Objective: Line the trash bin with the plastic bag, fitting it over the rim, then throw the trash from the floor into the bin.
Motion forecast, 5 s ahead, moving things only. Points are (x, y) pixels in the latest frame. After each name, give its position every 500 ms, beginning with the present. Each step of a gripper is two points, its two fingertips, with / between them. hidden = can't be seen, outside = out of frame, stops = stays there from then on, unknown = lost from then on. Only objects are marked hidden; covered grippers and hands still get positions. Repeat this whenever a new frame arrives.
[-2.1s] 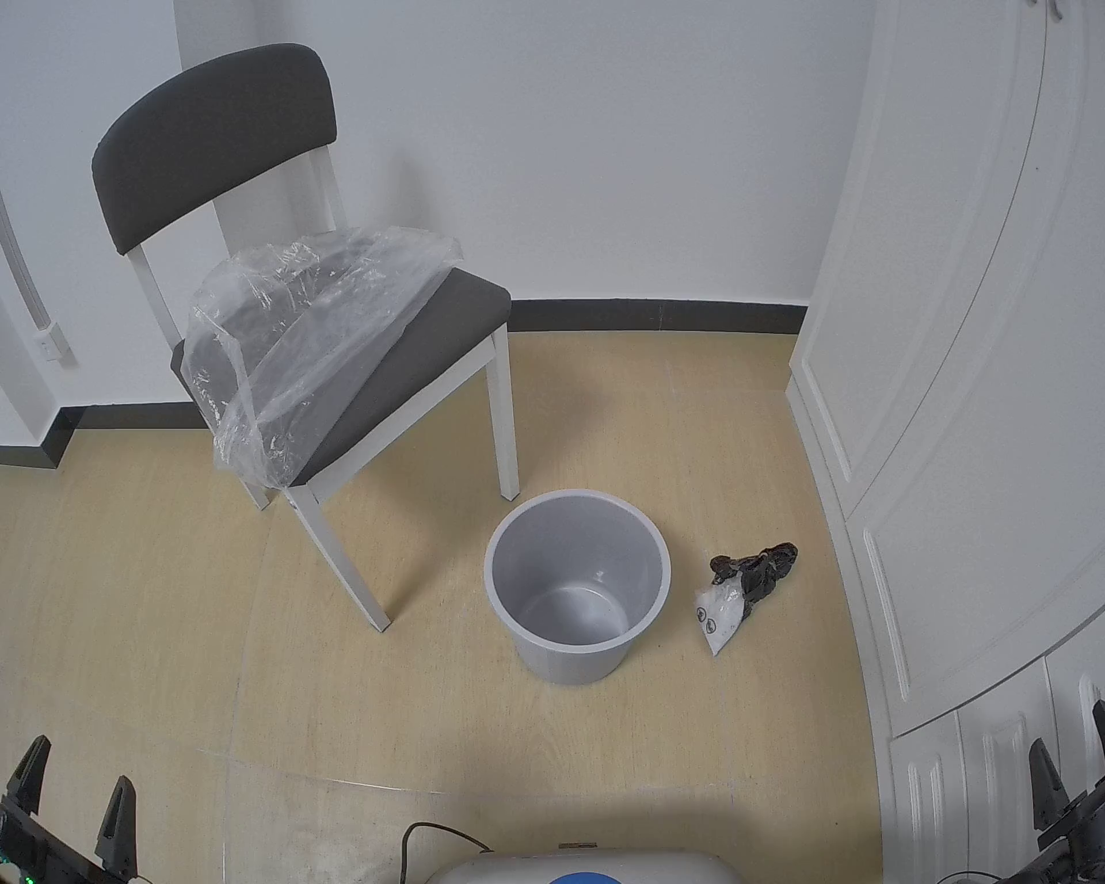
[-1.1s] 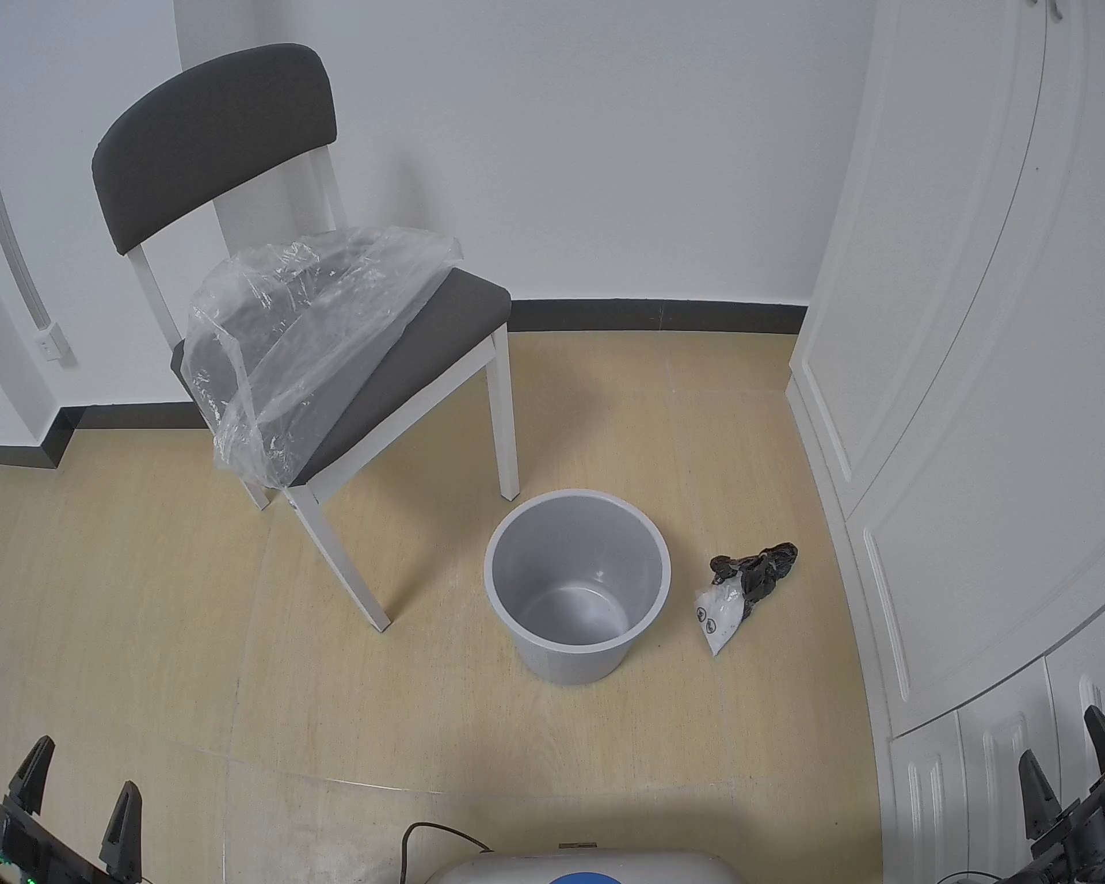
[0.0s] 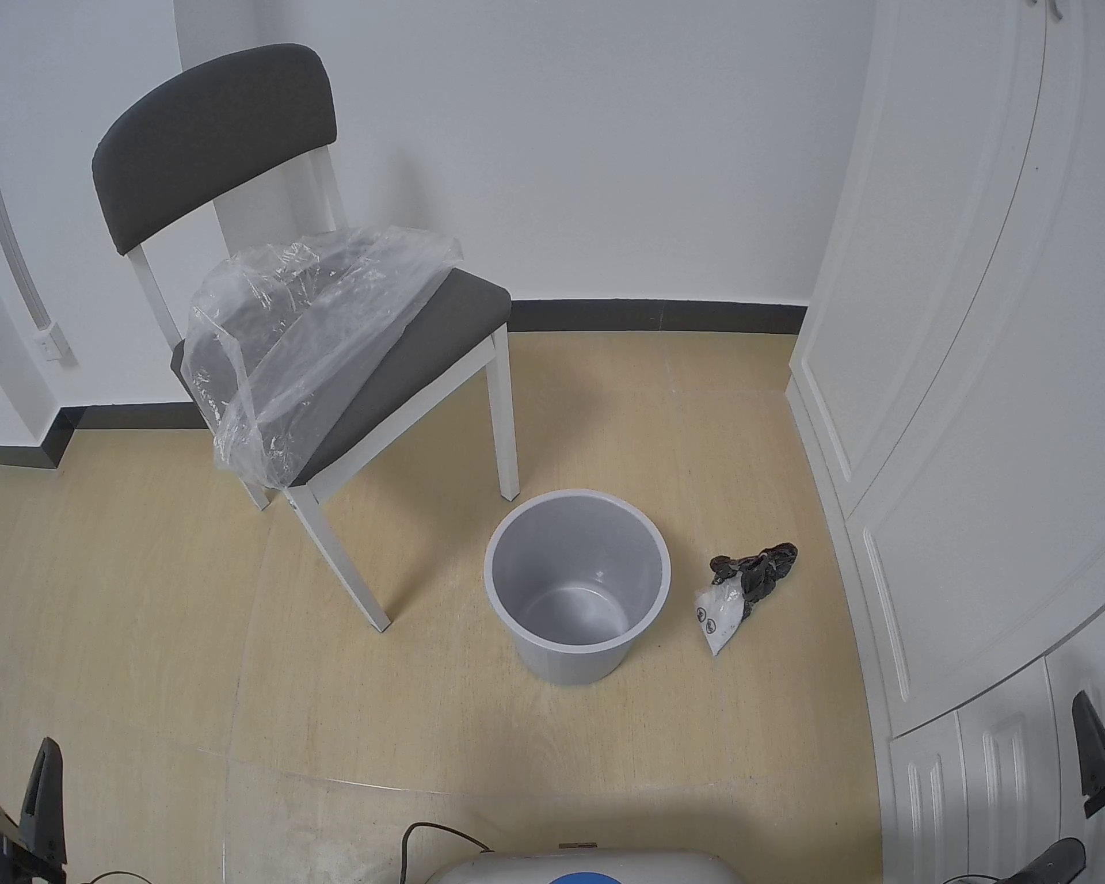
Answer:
clear plastic bag: (307, 342) (307, 342) (307, 342) (307, 342) (307, 342) (307, 342) (307, 341) (308, 338) (314, 333) (332, 334) (356, 344)
robot's left gripper: outside/(52, 740) outside/(62, 624) (51, 486)/(138, 522) (138, 424)/(237, 459) (193, 405)/(288, 439) (196, 412)/(279, 445) (210, 420)/(267, 442) (226, 429)/(231, 431) (214, 391)/(219, 392) (249, 354)/(254, 355) (310, 317)/(316, 318)
robot's right gripper: (1079, 696)/outside (1080, 597)/outside (1077, 471)/outside (1065, 448)/outside (1037, 382)/(1091, 423) (1012, 397)/(1072, 432) (1012, 403)/(1071, 436) (1015, 403)/(1073, 434) (1005, 415)/(1063, 444) (985, 457)/(1045, 471) (984, 459)/(1045, 473)

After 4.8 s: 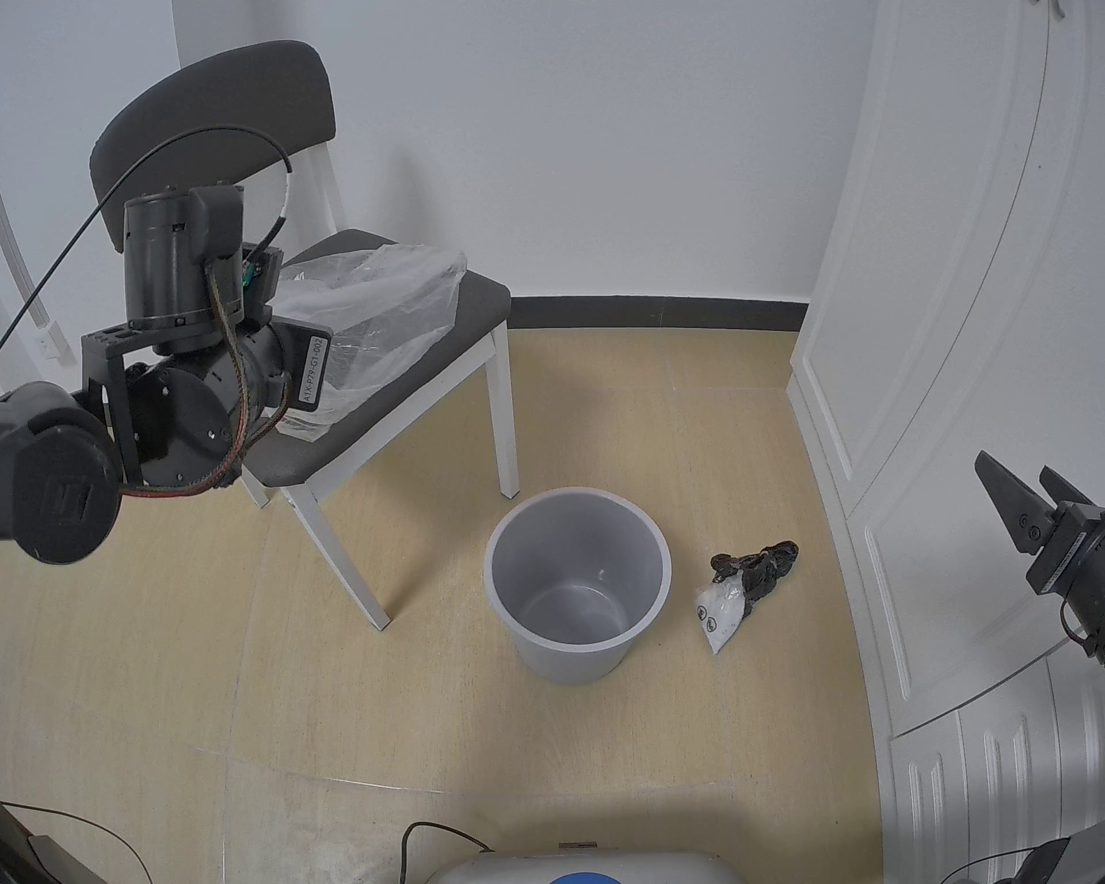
clear plastic bag: (344, 337) (374, 354) (421, 371) (476, 411) (510, 420) (540, 421) (576, 384) (619, 358) (624, 350) (618, 345) (635, 319)
robot's left gripper: (271, 327)/(277, 328) (340, 306)/(347, 308) (385, 289)/(393, 291) (419, 273)/(427, 276) (470, 247)/(479, 251) (511, 175)/(521, 178) (572, 118)/(585, 122) (609, 47)/(625, 50) (636, 9)/(653, 11) outside outside
robot's right gripper: (982, 459)/(1043, 473) (978, 473)/(1037, 480) (968, 490)/(1028, 492) (965, 489)/(1024, 492) (934, 535)/(1000, 531) (889, 596)/(954, 588) (881, 580)/(937, 586) (889, 544)/(940, 565) (903, 498)/(945, 535) (887, 533)/(929, 560) (880, 538)/(919, 568)

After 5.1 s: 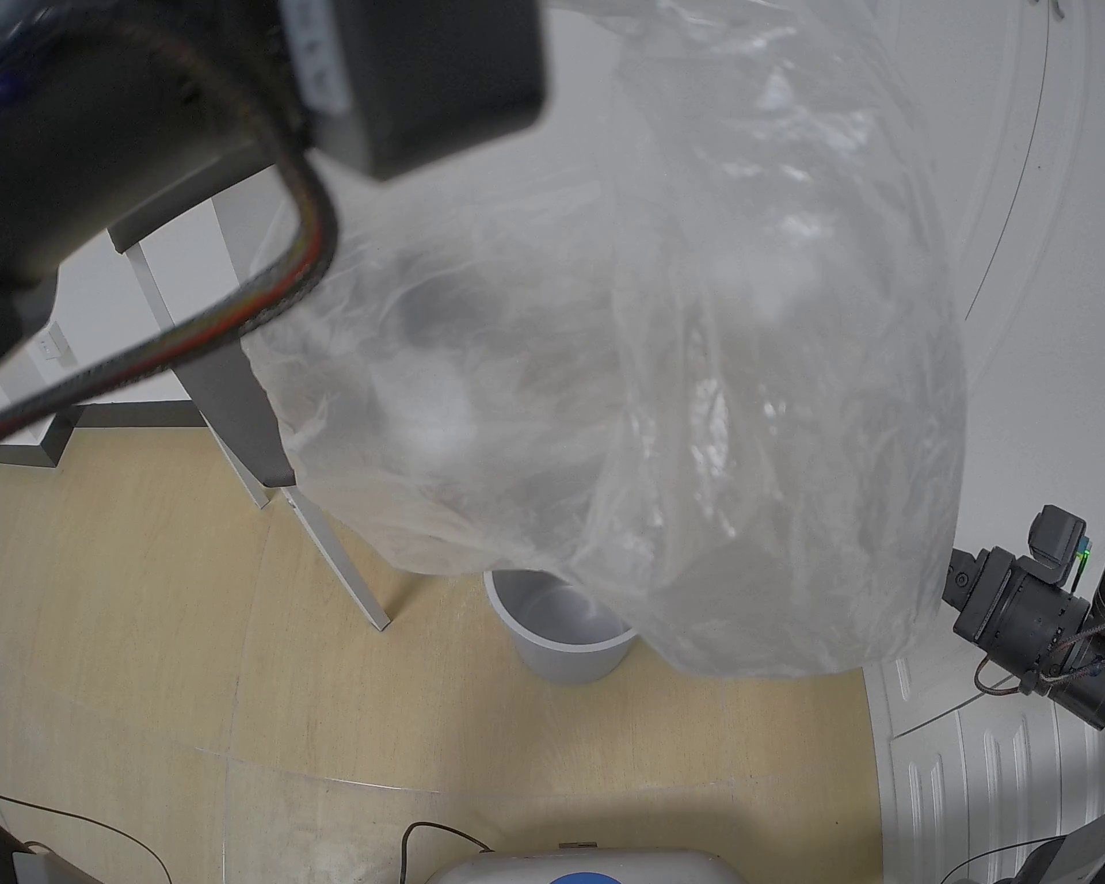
clear plastic bag: (639, 314) (660, 314) (660, 343) (647, 440) (656, 513) (659, 572) (657, 622) (656, 632) (660, 617) (659, 629) (655, 627)
robot's left gripper: outside outside outside (606, 104)/(620, 108) (430, 331)/(438, 334) (446, 481)/(454, 483) (444, 548)/(451, 549) (444, 555)/(450, 556) (498, 535)/(503, 536) (529, 552)/(535, 552) (541, 542)/(547, 543)
robot's right gripper: (878, 537)/(917, 568) (886, 505)/(920, 544) (898, 528)/(902, 533) (899, 521)/(901, 523) (899, 501)/(901, 504) (879, 517)/(882, 520) (860, 536)/(863, 538) (824, 522)/(828, 523) (752, 528)/(757, 528) (715, 530)/(719, 530) (702, 545)/(706, 546)

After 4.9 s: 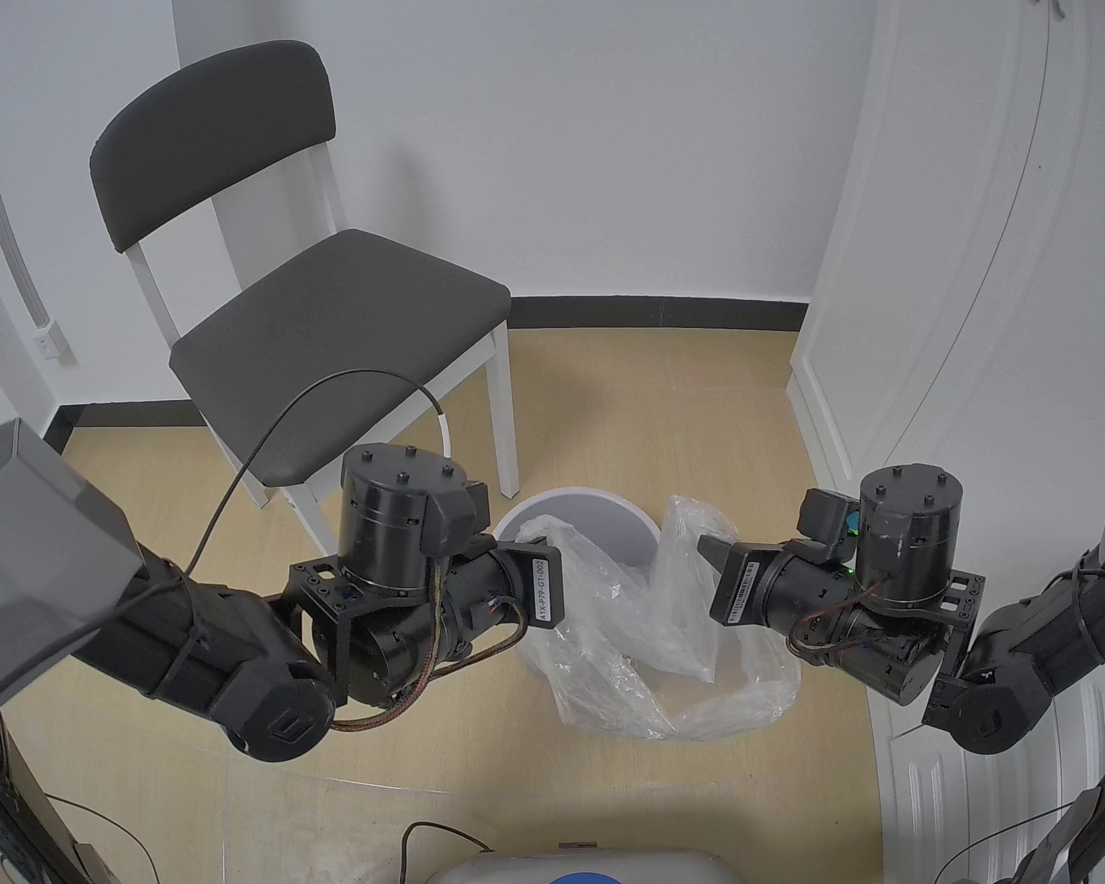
clear plastic bag: (656, 630) (653, 616) (644, 605) (631, 585) (615, 559) (625, 572) (617, 582) (605, 574) (595, 573) (590, 580) (590, 584)
robot's left gripper: (540, 544)/(546, 545) (542, 535)/(548, 535) (556, 504)/(561, 503) (539, 488)/(544, 486) (514, 454)/(519, 452) (537, 477)/(542, 475) (499, 502)/(503, 500) (488, 505)/(492, 503) (492, 499)/(496, 497) (471, 507)/(474, 505) (459, 533)/(463, 531)
robot's right gripper: (703, 543)/(708, 543) (708, 532)/(712, 533) (702, 525)/(706, 526) (691, 502)/(695, 503) (689, 479)/(693, 480) (702, 489)/(706, 491) (694, 515)/(698, 517) (686, 510)/(689, 512) (674, 490)/(677, 492) (638, 537)/(641, 539) (682, 538)/(685, 539)

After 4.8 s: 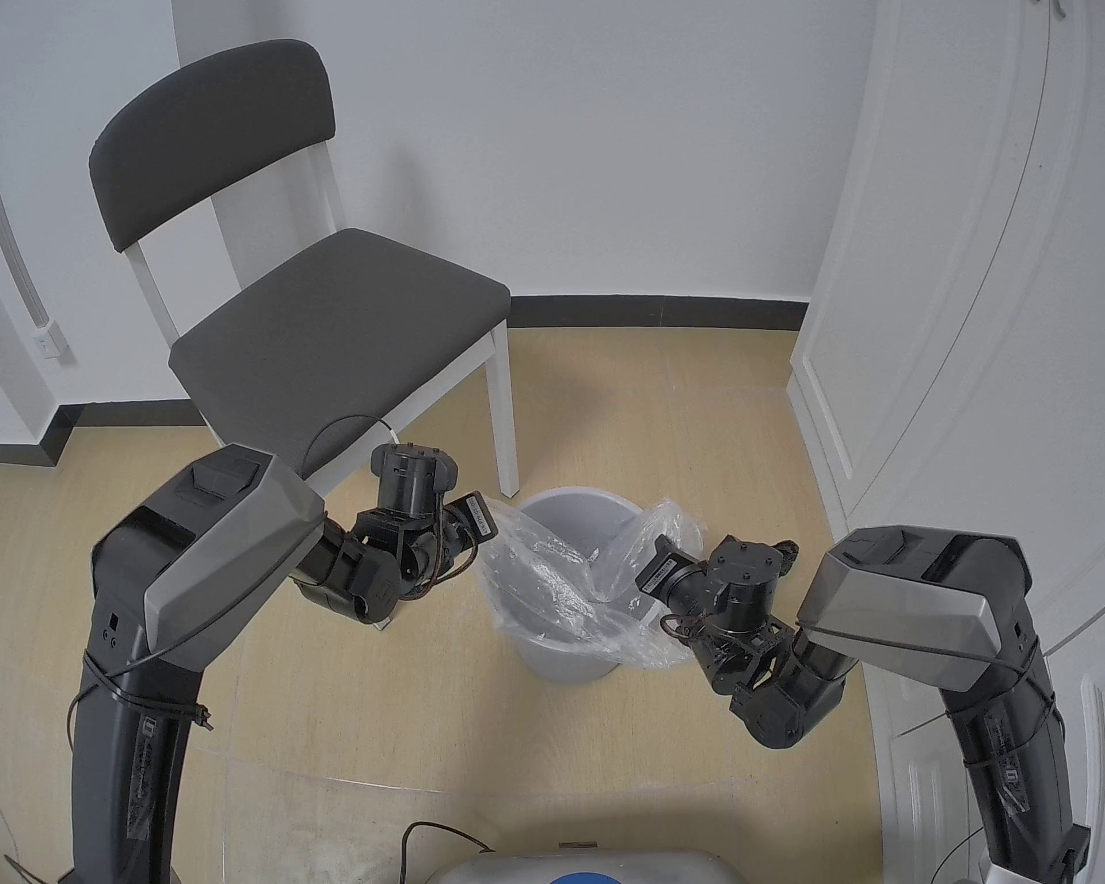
clear plastic bag: (592, 589) (587, 578) (586, 587) (587, 605) (583, 608) (582, 612) (587, 613) (590, 613) (584, 614) stops
robot's left gripper: (468, 518)/(472, 517) (430, 547)/(434, 546) (418, 562)/(422, 562) (440, 581)/(444, 581) (451, 587)/(455, 587) (453, 589)/(457, 590) (450, 598)/(454, 598) (442, 599)/(461, 602) (404, 601)/(468, 625) (375, 584)/(439, 608) (404, 598)/(461, 629)
robot's right gripper: (659, 540)/(662, 542) (716, 538)/(720, 540) (740, 558)/(744, 559) (718, 594)/(722, 595) (700, 616)/(704, 617) (699, 624)/(705, 625) (670, 634)/(742, 634) (714, 626)/(774, 628) (710, 602)/(777, 604) (684, 622)/(760, 613) (676, 639)/(754, 597)

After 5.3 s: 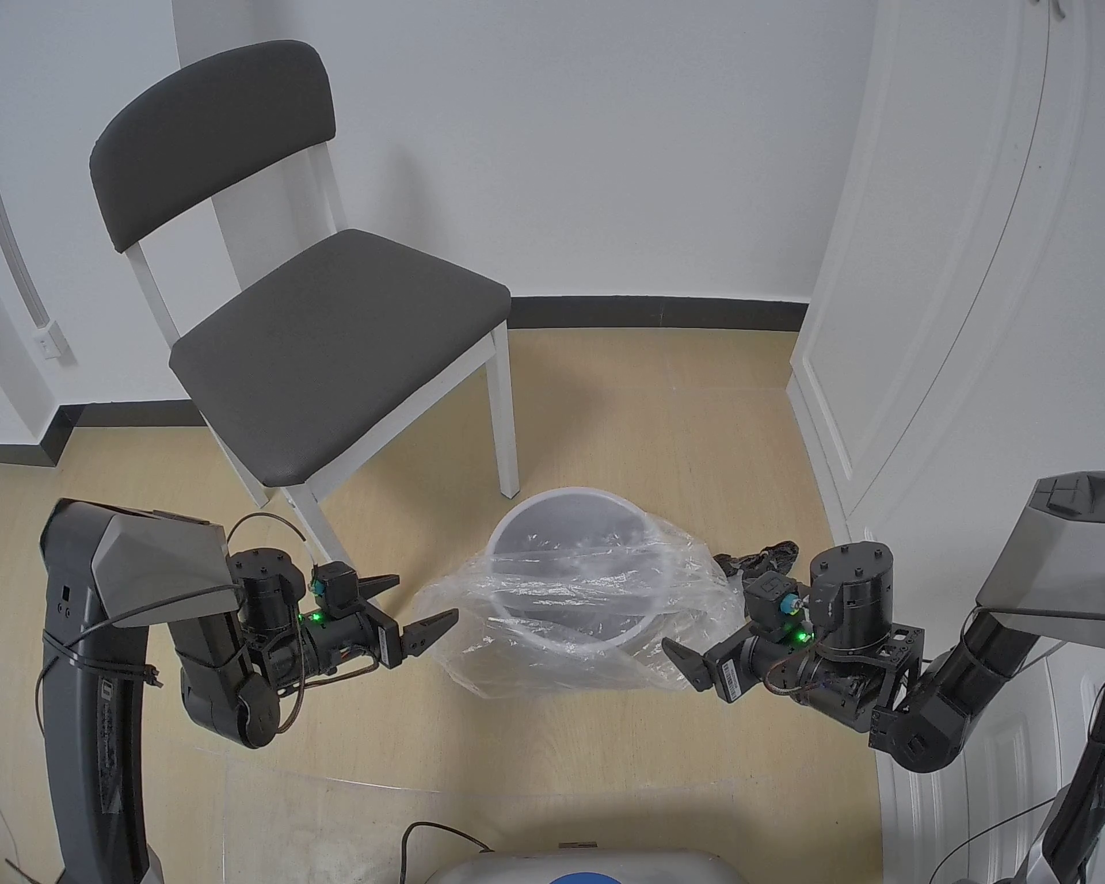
clear plastic bag: (577, 615) (575, 615) (575, 615) (573, 615) (572, 612) (575, 582) (578, 578) (578, 563) (582, 580) stops
robot's left gripper: (397, 581)/(454, 614) (397, 563)/(456, 594) (398, 537)/(468, 560) (405, 510)/(484, 529) (403, 499)/(483, 516) (401, 494)/(481, 510) (400, 493)/(479, 509) (402, 497)/(481, 513) (406, 507)/(484, 523) (435, 543)/(512, 563) (463, 540)/(537, 555)
robot's right gripper: (670, 641)/(746, 587) (650, 641)/(721, 577) (622, 645)/(686, 578) (600, 623)/(656, 560) (625, 558)/(628, 555) (611, 478)/(614, 476) (608, 468)/(612, 466) (583, 441)/(641, 430) (582, 483)/(656, 462) (614, 533)/(692, 512) (640, 544)/(721, 525)

